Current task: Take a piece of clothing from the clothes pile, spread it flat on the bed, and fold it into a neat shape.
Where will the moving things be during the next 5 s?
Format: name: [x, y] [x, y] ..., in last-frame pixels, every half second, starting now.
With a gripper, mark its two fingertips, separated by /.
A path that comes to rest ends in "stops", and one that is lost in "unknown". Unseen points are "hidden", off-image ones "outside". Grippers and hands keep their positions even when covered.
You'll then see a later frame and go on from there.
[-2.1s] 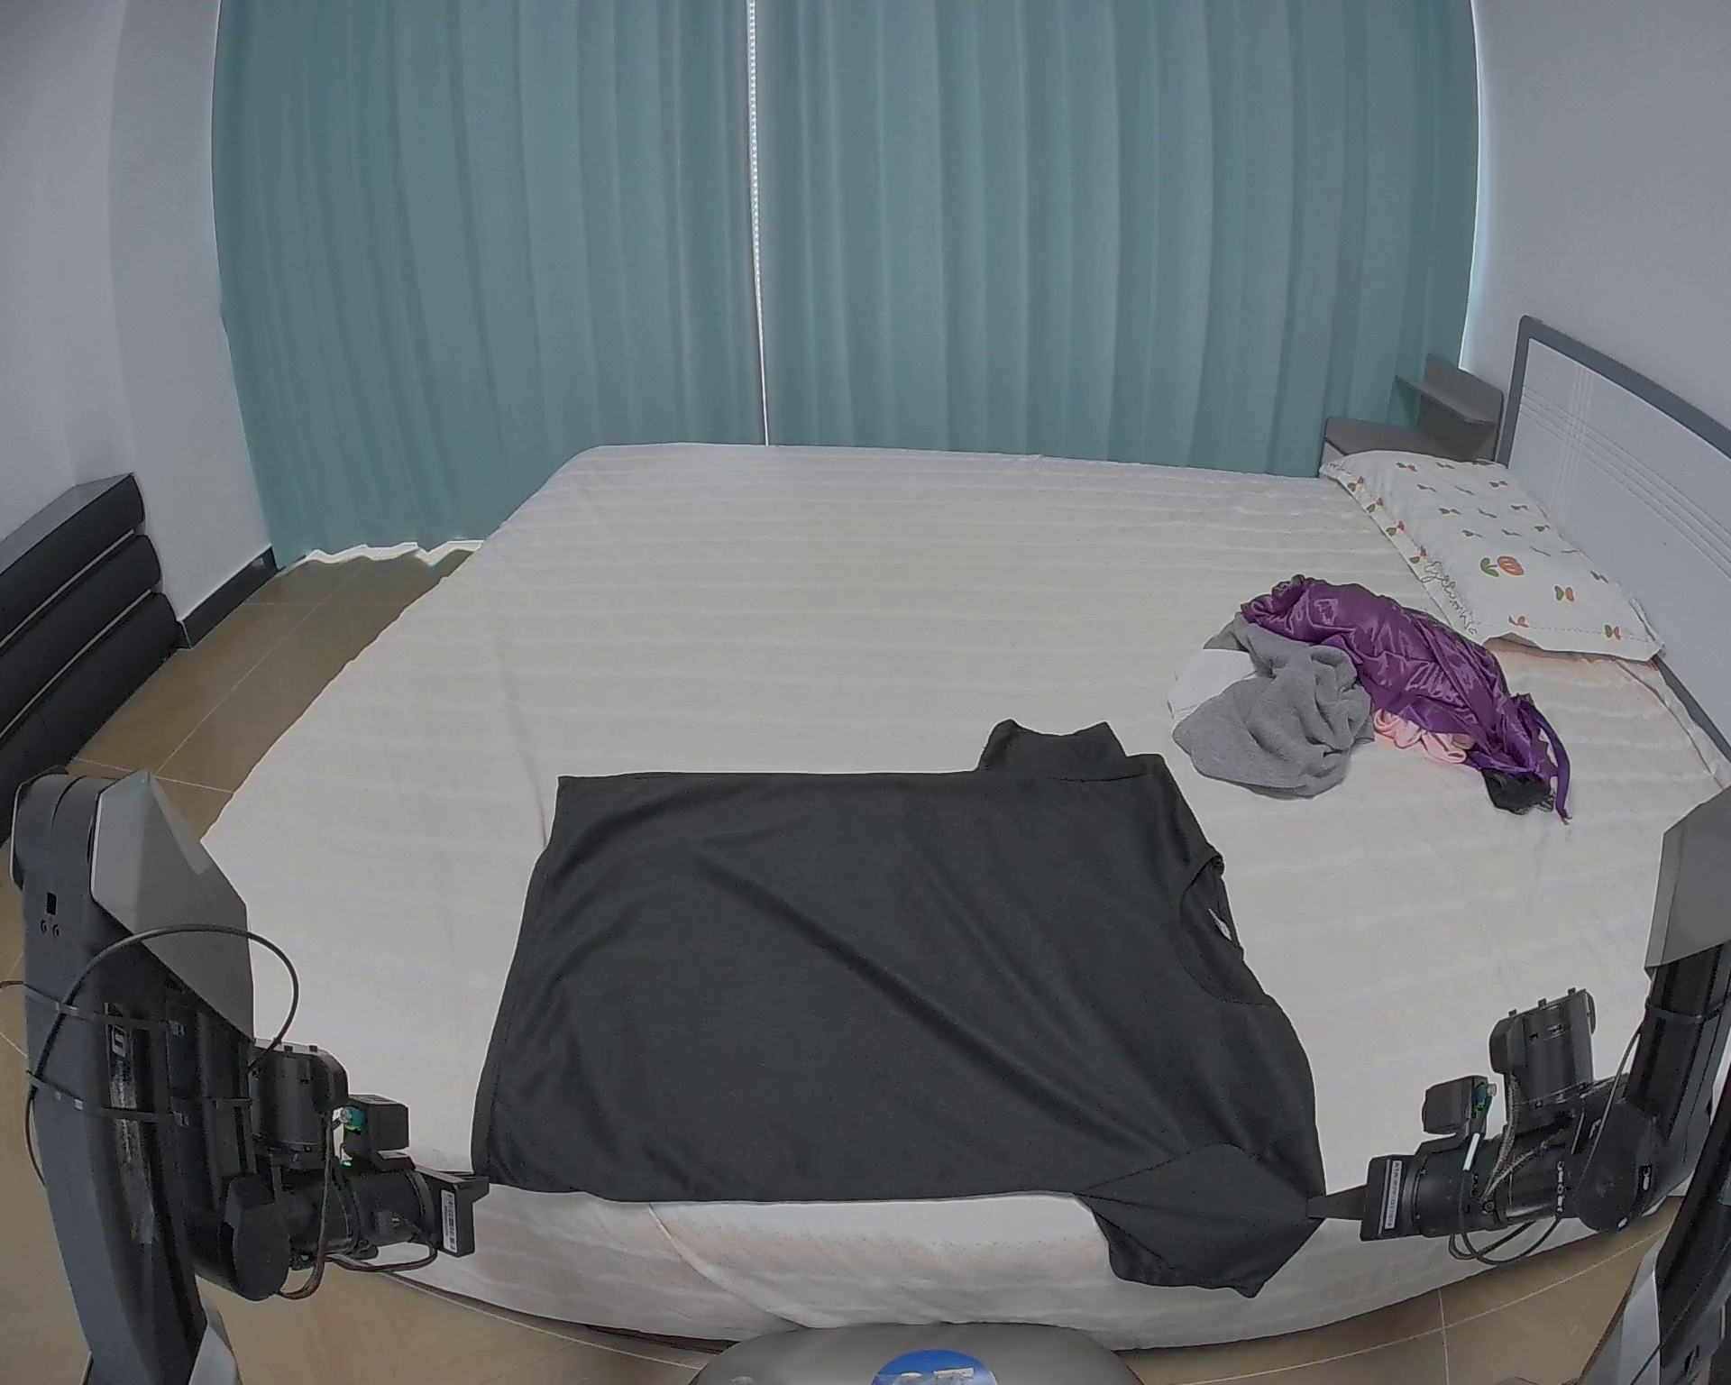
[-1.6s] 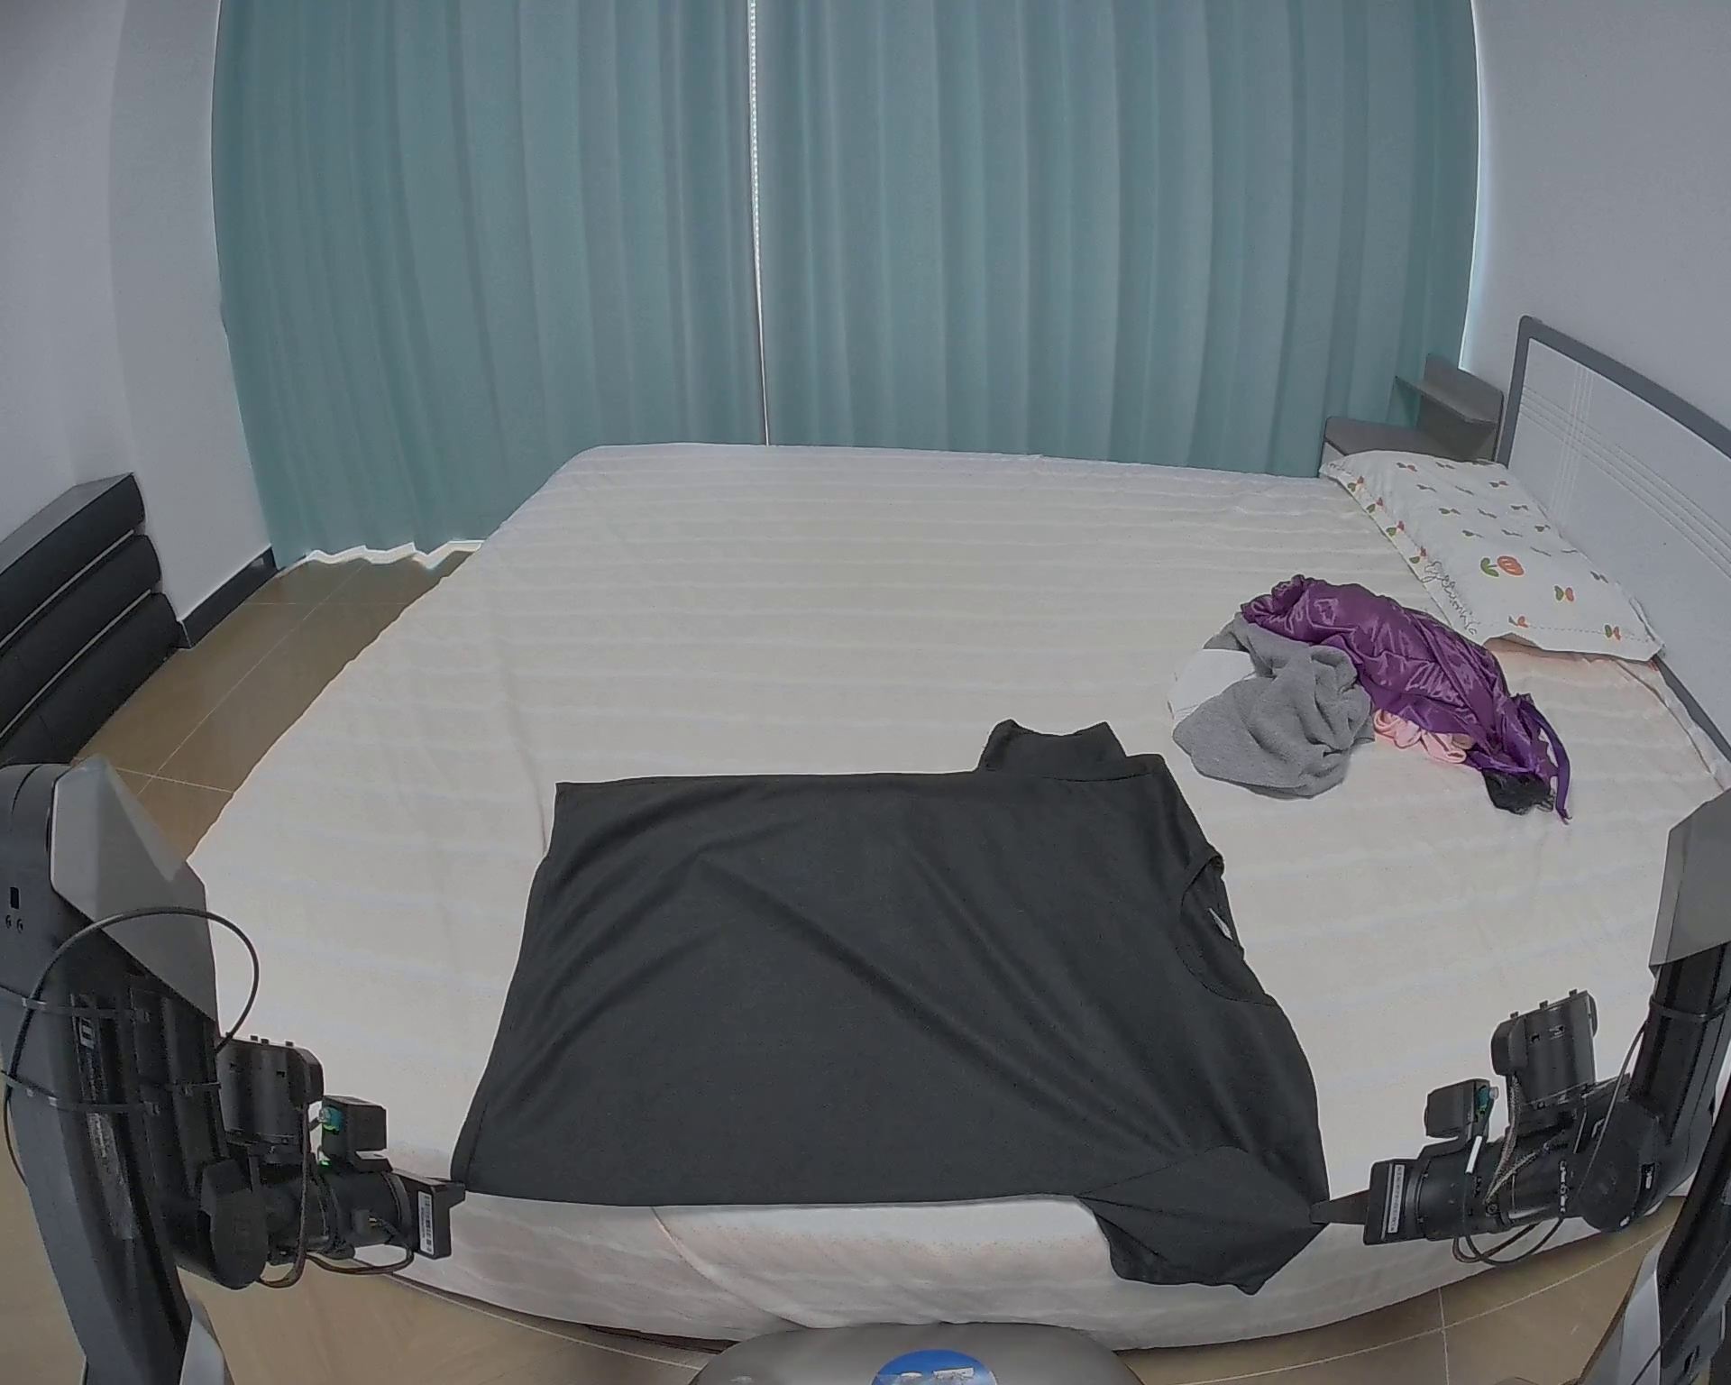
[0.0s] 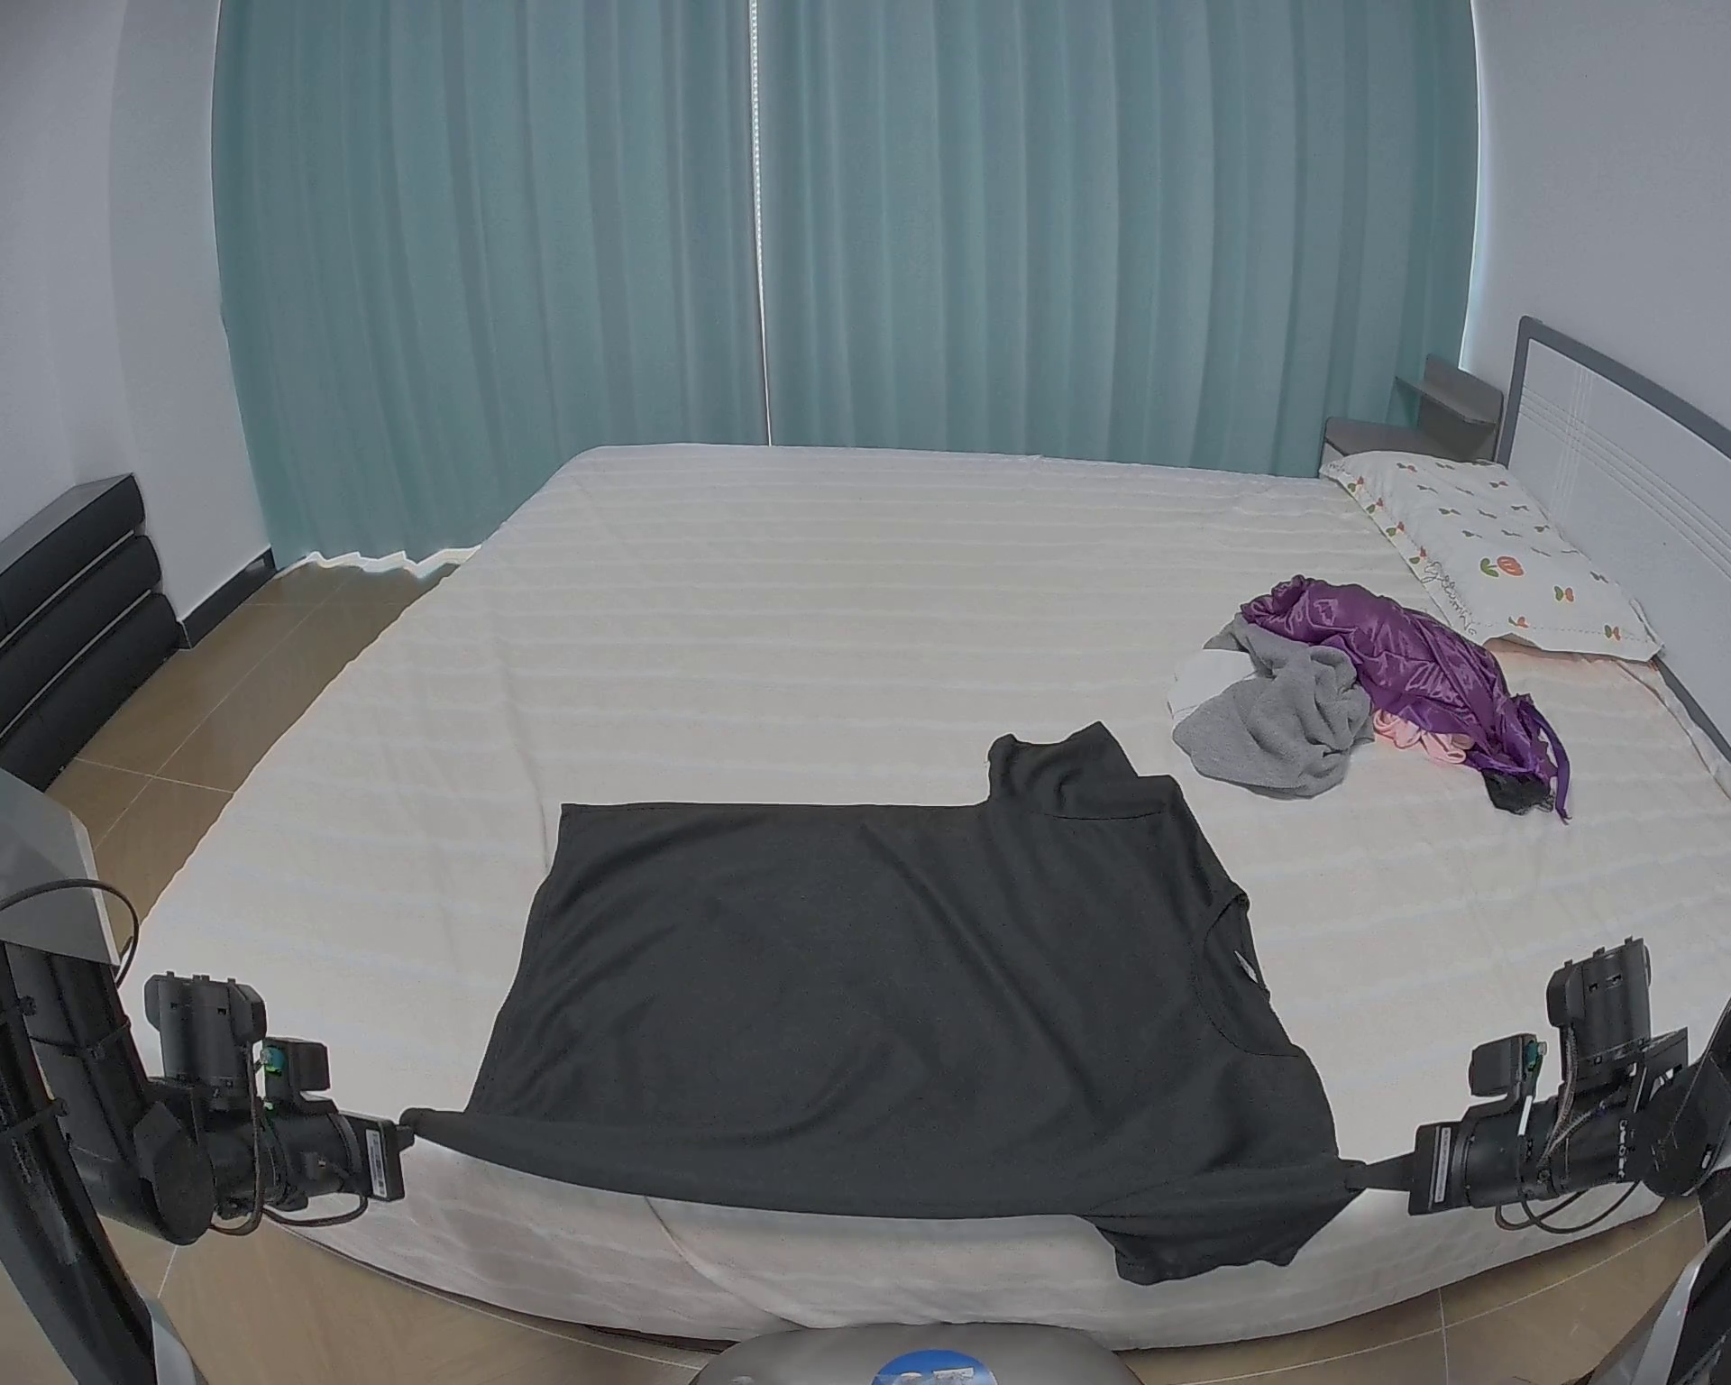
black T-shirt: [909, 1012] [912, 977] [912, 969] [908, 964] [906, 961] [906, 959] [906, 957] [906, 955] [906, 955] [906, 955] [906, 974]
robot's left gripper: [402, 1133]/[407, 1133] [431, 1037]/[437, 1037] [413, 1023]/[419, 1023] [428, 996]/[433, 996] [453, 985]/[459, 985] [478, 973]/[483, 972] [464, 955]/[470, 954] [487, 958]/[493, 957] [500, 971]/[529, 963] [481, 986]/[567, 936] [482, 970]/[557, 901]
robot's right gripper: [1353, 1181]/[1357, 1181] [1350, 1062]/[1354, 1063] [1368, 1066]/[1371, 1068] [1345, 1023]/[1349, 1025] [1311, 1002]/[1314, 1004] [1305, 981]/[1309, 983] [1314, 983]/[1318, 985] [1290, 974]/[1294, 976] [1254, 974]/[1288, 996] [1242, 944]/[1290, 1021] [1252, 938]/[1289, 1023]

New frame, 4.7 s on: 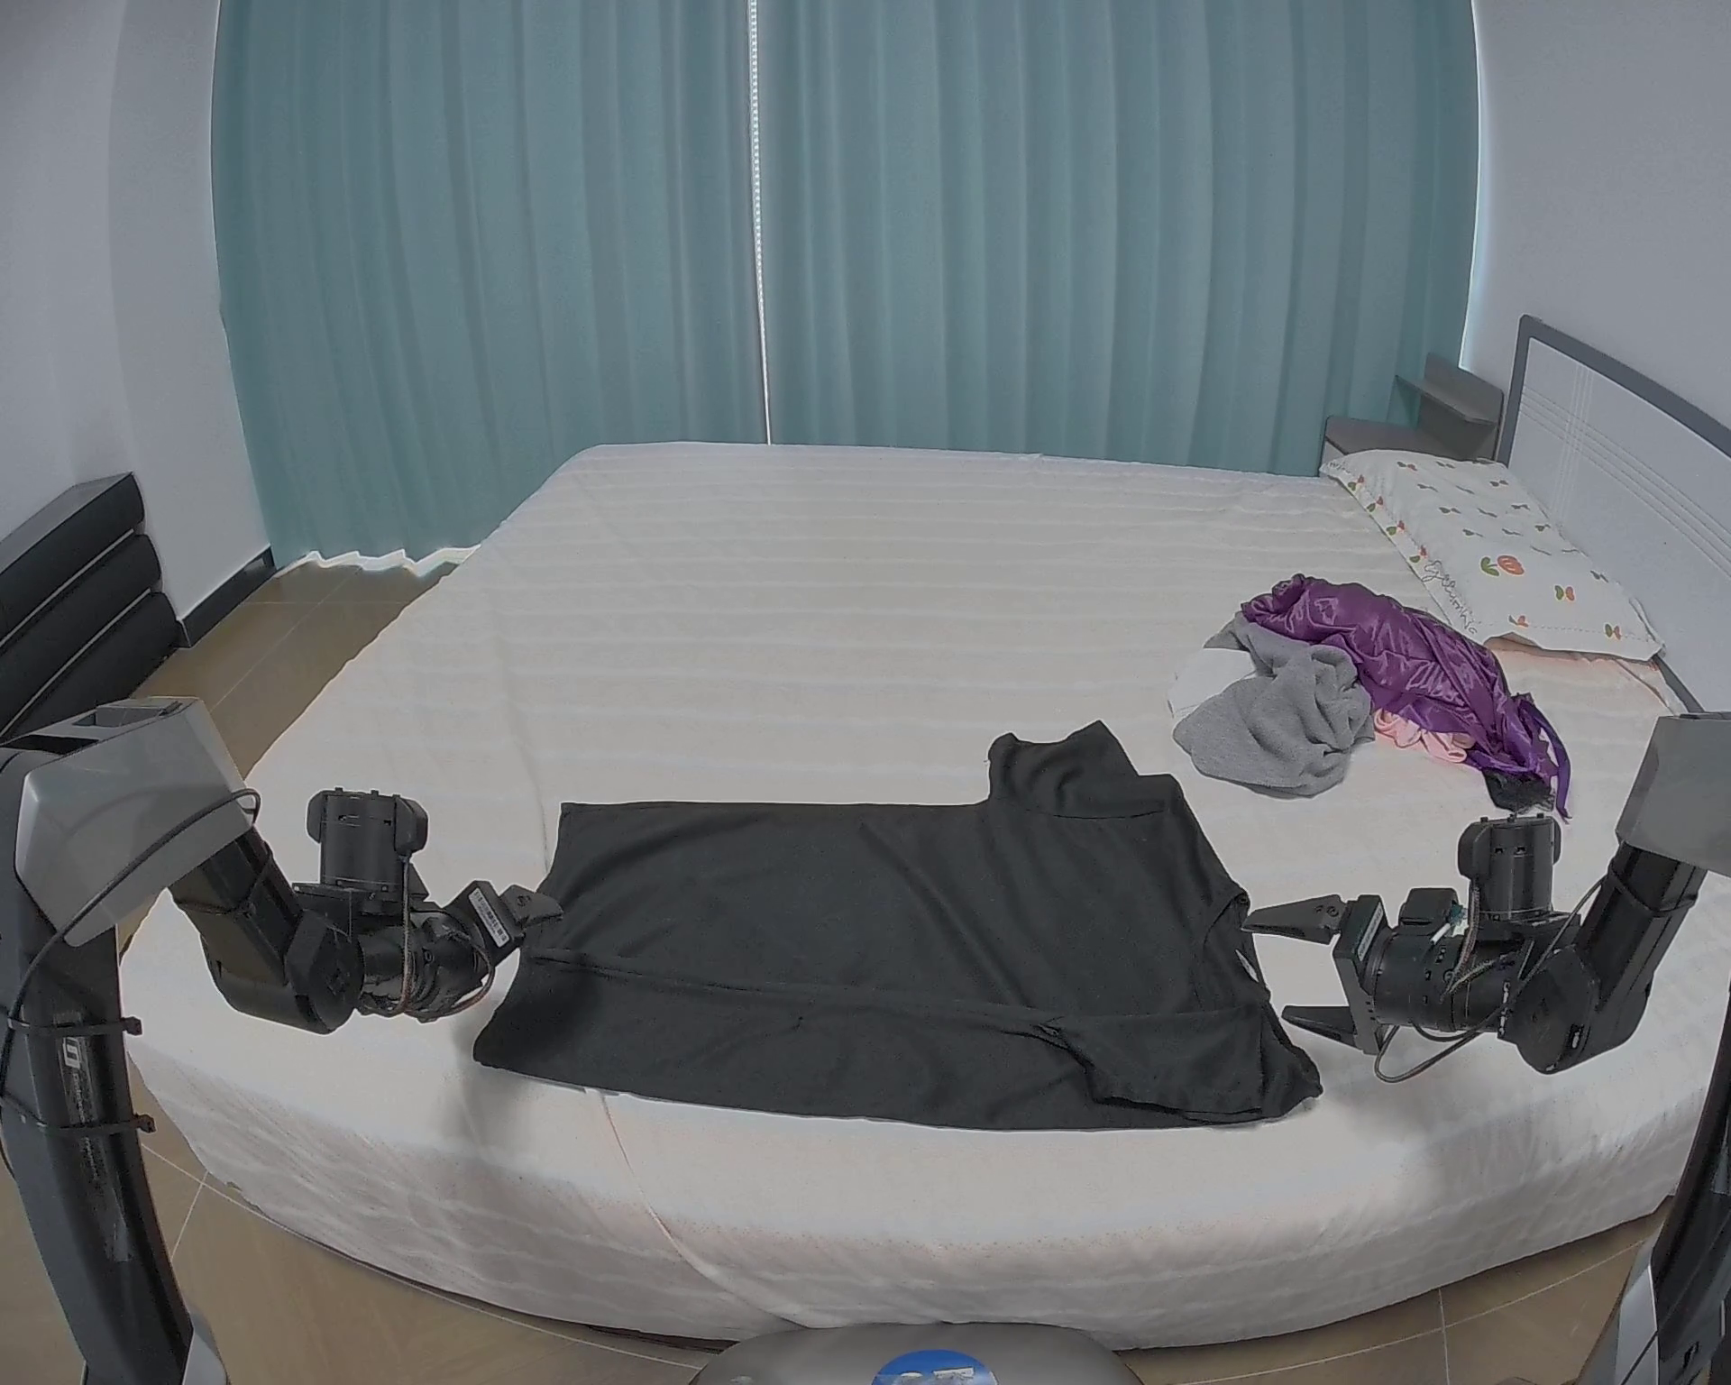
black T-shirt: [906, 955] [906, 987] stops
robot's left gripper: [477, 976]/[553, 910] [490, 969]/[564, 901] [498, 993]/[581, 939] [520, 989]/[551, 973] [514, 979]/[518, 977] [508, 969]/[513, 967] [508, 970]/[514, 967] [508, 971]/[513, 968] [506, 969]/[511, 966] [488, 965]/[493, 962] [437, 1008]/[442, 1006]
robot's right gripper: [1251, 925]/[1289, 1011] [1250, 940]/[1287, 1024] [1246, 952]/[1286, 1034] [1244, 959]/[1284, 1038] [1233, 948]/[1283, 1019] [1204, 1001]/[1271, 1040] [1222, 1022]/[1291, 1059] [1216, 1032]/[1285, 1066] [1261, 1047]/[1265, 1049] [1296, 1035]/[1300, 1037] [1333, 1024]/[1336, 1027]

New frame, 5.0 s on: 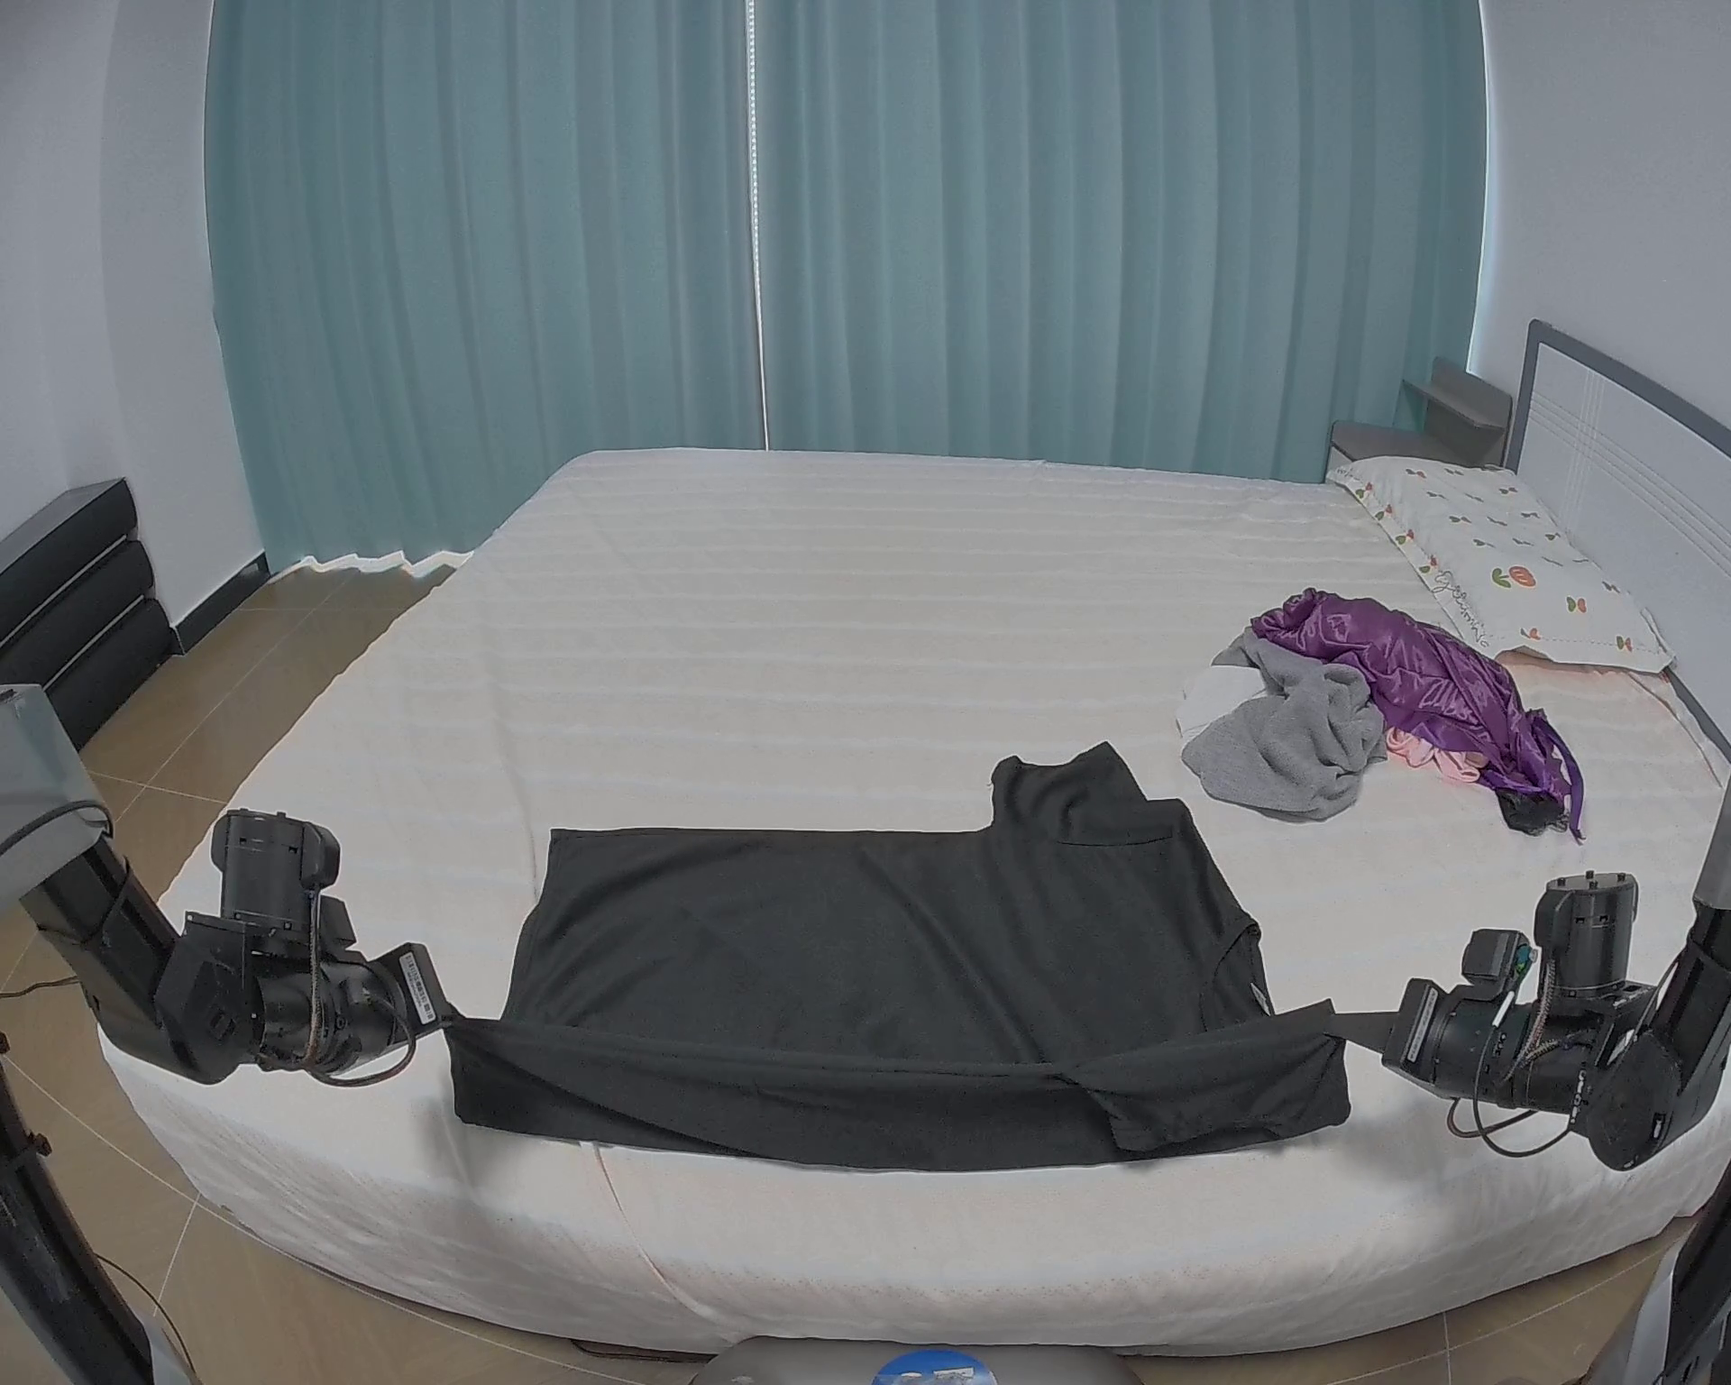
robot's left gripper: [437, 1008]/[442, 1006] [420, 1047]/[426, 1045] [419, 1065]/[425, 1064] [441, 1025]/[446, 1023] [466, 1011]/[472, 1009] [438, 1023]/[444, 1021] [452, 1004]/[458, 1002] [485, 1007]/[491, 1005] [503, 1017]/[515, 1013] [460, 1031]/[551, 982] [450, 1010]/[533, 945]
robot's right gripper: [1333, 1024]/[1336, 1027] [1353, 1062]/[1356, 1064] [1361, 1086]/[1364, 1087] [1334, 1055]/[1338, 1057] [1308, 1022]/[1312, 1024] [1331, 1035]/[1335, 1037] [1317, 1017]/[1321, 1019] [1291, 1003]/[1295, 1004] [1267, 1009]/[1282, 1017] [1243, 971]/[1301, 1030] [1254, 956]/[1294, 1031]

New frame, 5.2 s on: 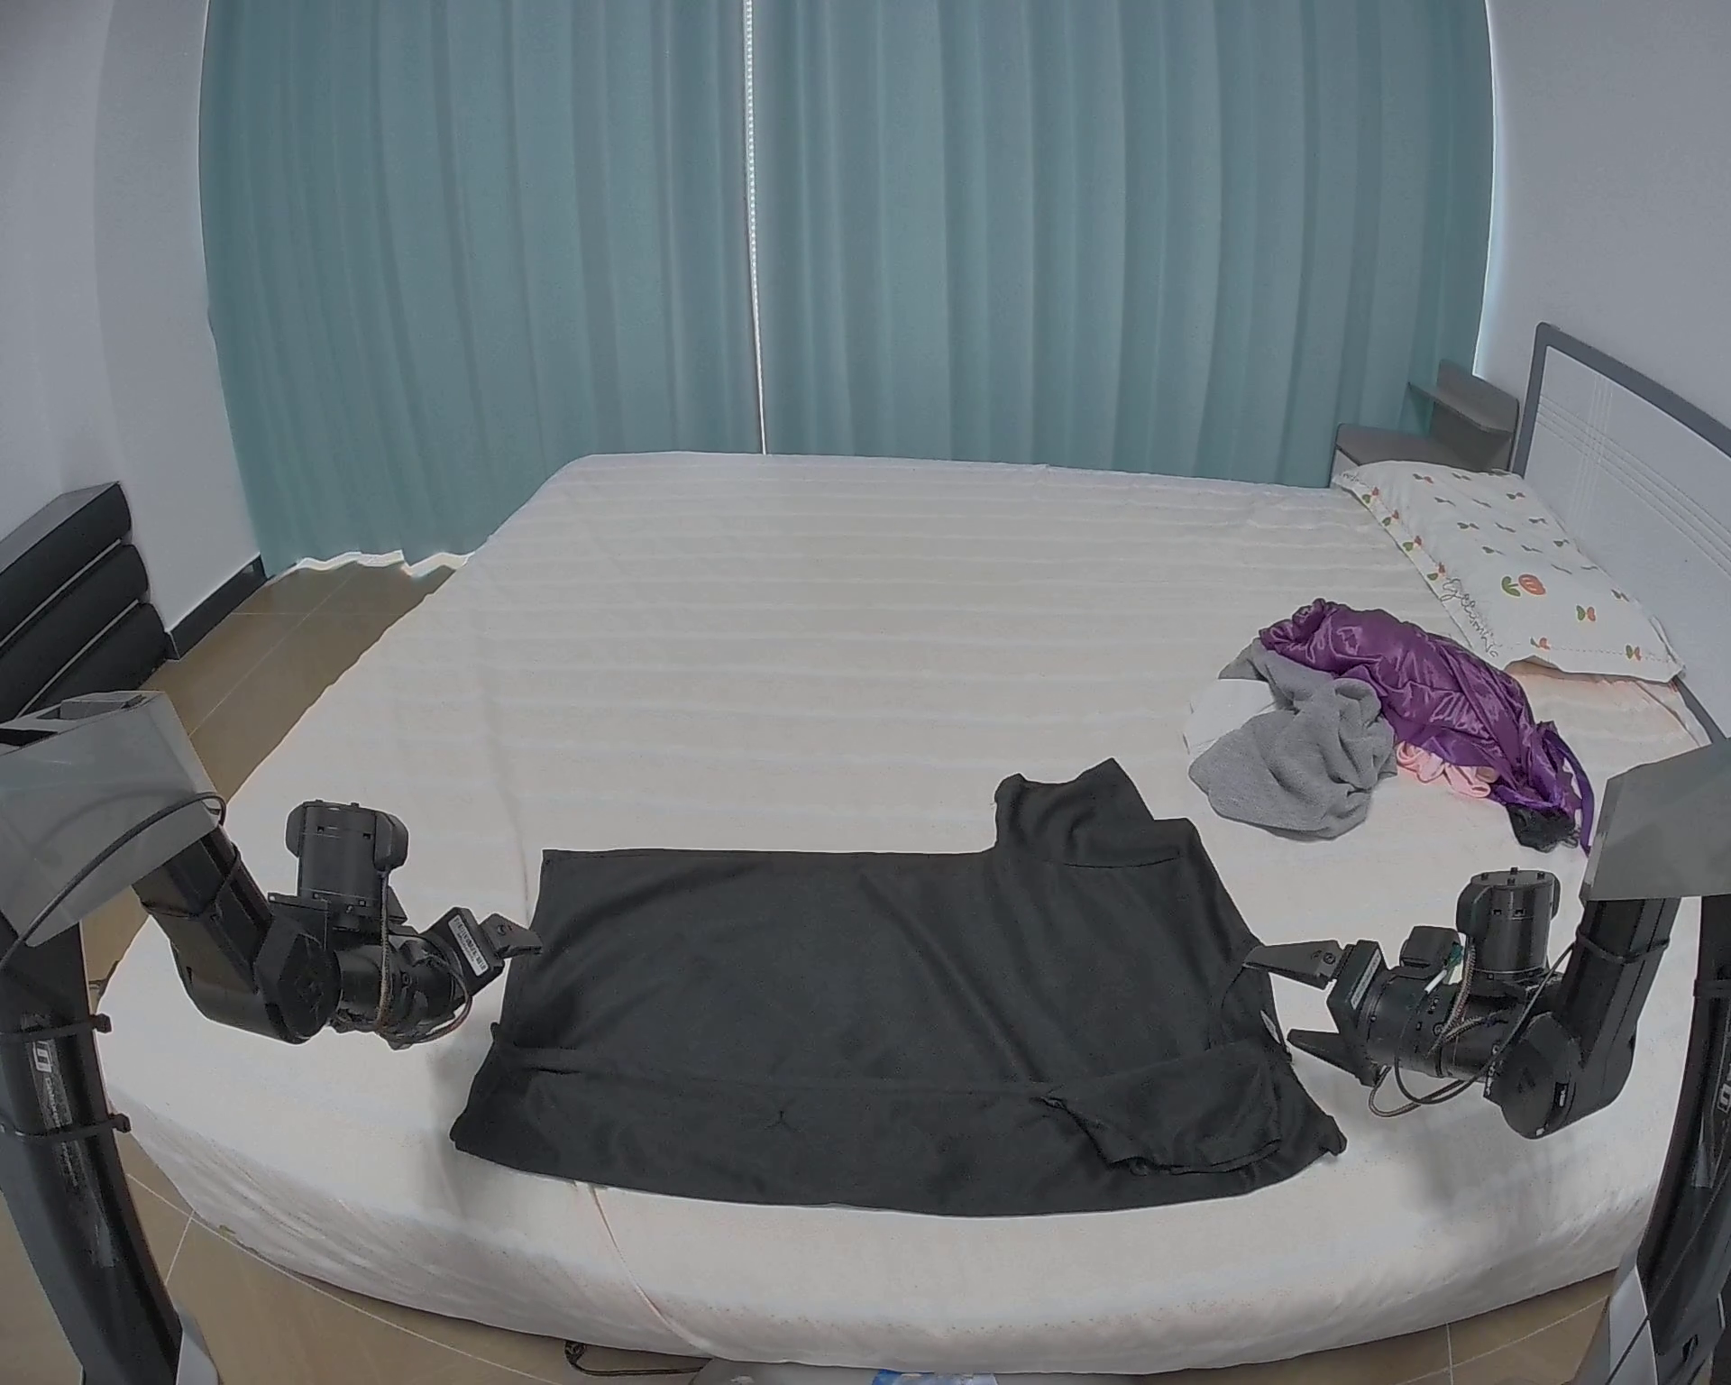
robot's left gripper: [450, 1008]/[532, 943] [463, 937]/[543, 870] [529, 811]/[600, 747] [538, 841]/[606, 783] [537, 856]/[604, 799] [560, 845]/[577, 830] [539, 832]/[544, 828] stops
robot's right gripper: [1252, 960]/[1292, 1035] [1251, 962]/[1291, 1037] [1250, 965]/[1291, 1039] [1245, 974]/[1288, 1045] [1245, 976]/[1288, 1047] [1245, 976]/[1288, 1047] [1245, 976]/[1288, 1047] [1245, 970]/[1288, 1041] [1200, 862]/[1258, 933] [1142, 780]/[1212, 836] [1143, 790]/[1213, 842]

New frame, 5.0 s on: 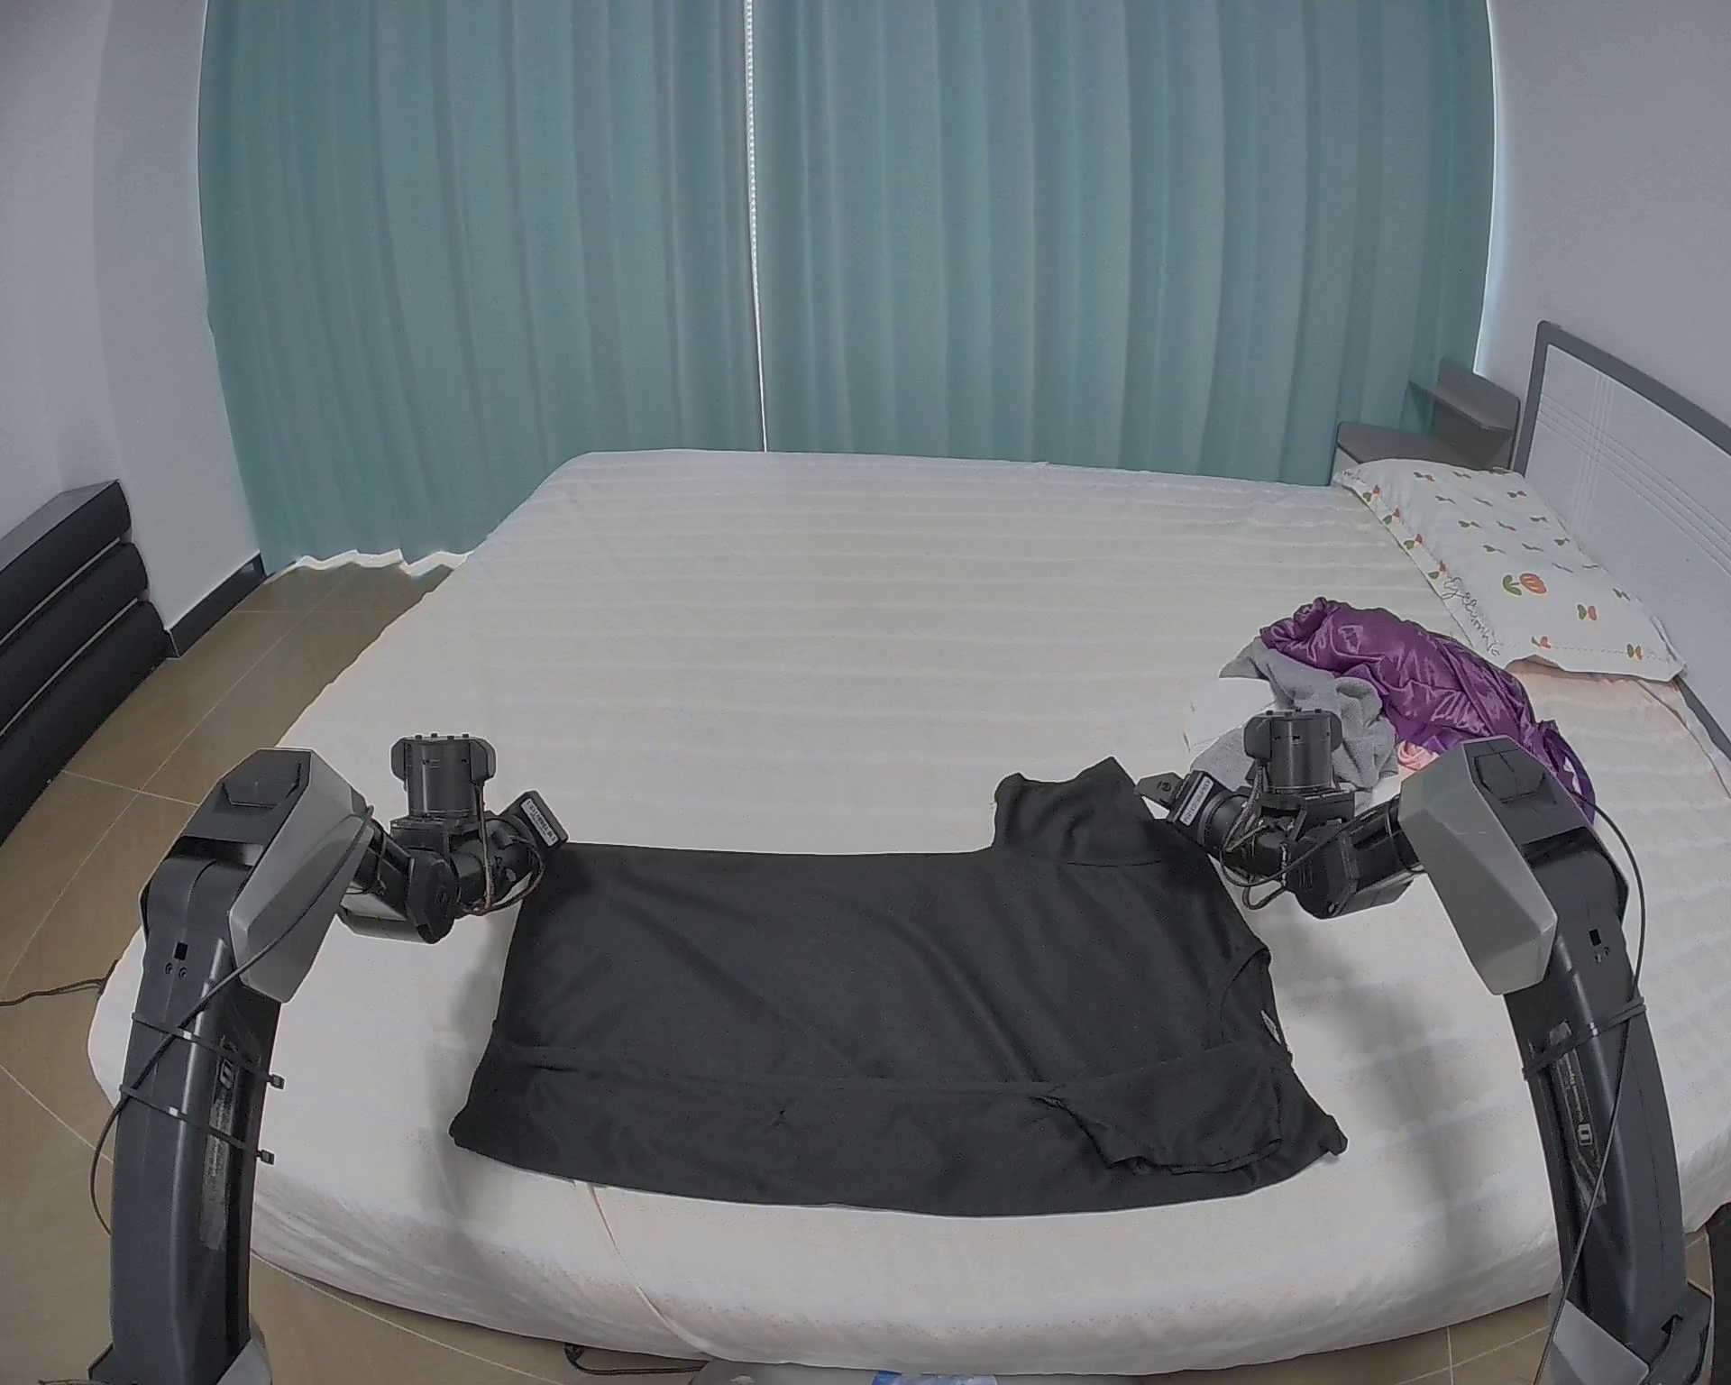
black T-shirt: [903, 1020] [903, 1019] [903, 1018] [899, 1009] [895, 1002] [895, 1011] [896, 1028] [897, 1045] [898, 1062] stops
robot's left gripper: [542, 835]/[547, 831] [542, 836]/[547, 831] [537, 830]/[542, 826] [518, 811]/[523, 807] [517, 797]/[521, 793] [518, 810]/[522, 806] [512, 829]/[517, 824] [497, 877]/[501, 873] [491, 935]/[496, 931] [492, 979]/[497, 976] [492, 1006]/[501, 1001]
robot's right gripper: [1143, 790]/[1213, 842] [1161, 808]/[1195, 833] [1187, 815]/[1191, 818] [1216, 803]/[1220, 806] [1248, 775]/[1251, 779] [1248, 802]/[1251, 806] [1270, 856]/[1273, 860] [1281, 928]/[1284, 931] [1282, 1004]/[1286, 1006] [1284, 1023]/[1288, 1026] [1288, 1040]/[1293, 1042]

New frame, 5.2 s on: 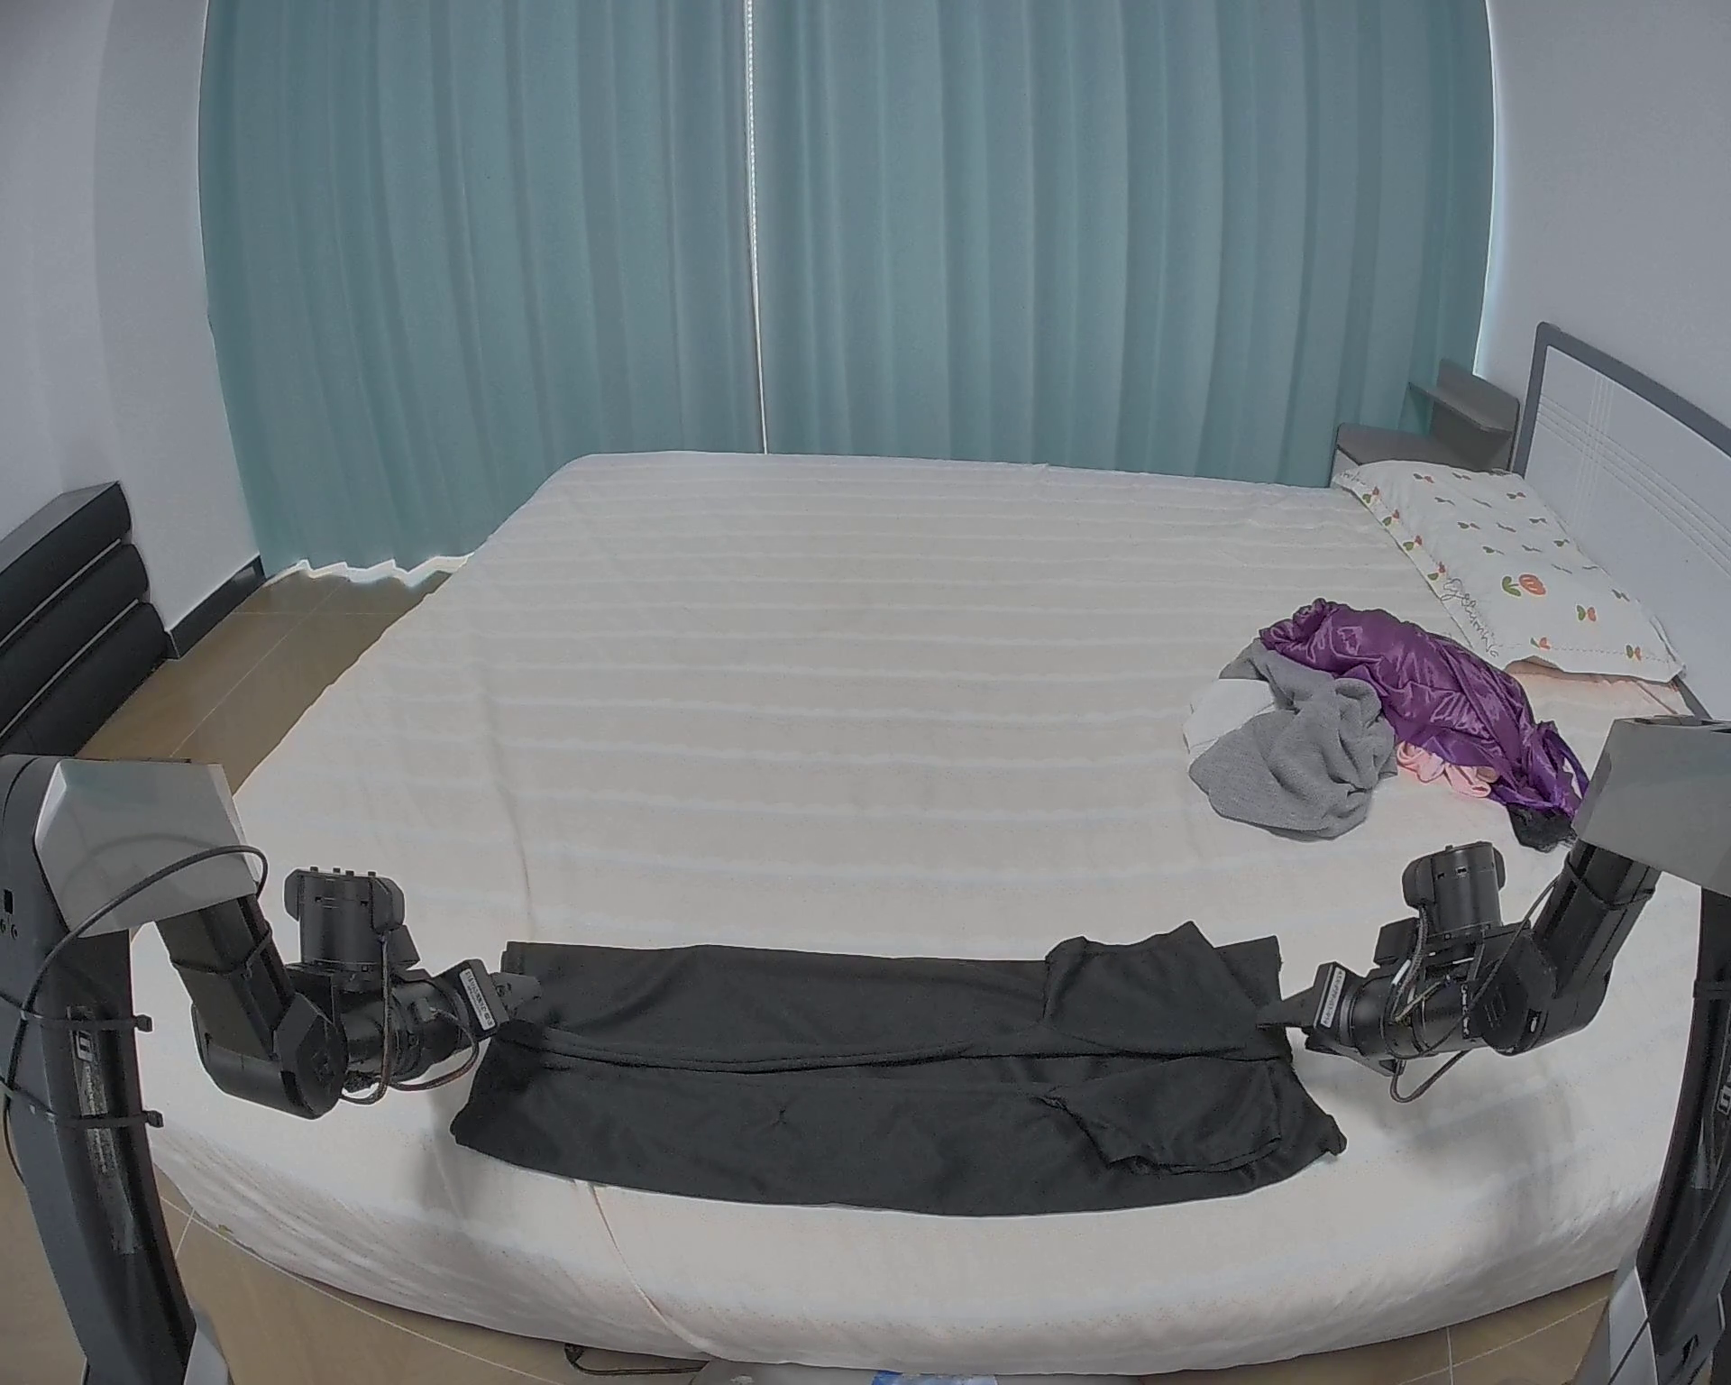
black T-shirt: [898, 1071] [898, 1071] [897, 1071] [894, 1069] [893, 1069] [893, 1069] [893, 1066] [893, 1069] [893, 1064] [893, 1043] [893, 1031]
robot's left gripper: [466, 1019]/[532, 986] [470, 929]/[545, 870] [493, 969]/[575, 923] [507, 942]/[512, 938] [509, 920]/[515, 917] [510, 924]/[515, 920] [510, 927]/[515, 923] [485, 945]/[543, 905] [455, 991]/[525, 923] [438, 1051]/[508, 983] [440, 1073]/[516, 1009]
robot's right gripper: [1268, 1020]/[1310, 1042] [1242, 904]/[1301, 967] [1240, 927]/[1297, 989] [1239, 933]/[1296, 995] [1237, 927]/[1294, 990] [1222, 923]/[1276, 973] [1256, 941]/[1261, 945] [1245, 923]/[1279, 958] [1266, 915]/[1316, 996] [1287, 933]/[1323, 1025] [1284, 965]/[1319, 1056]

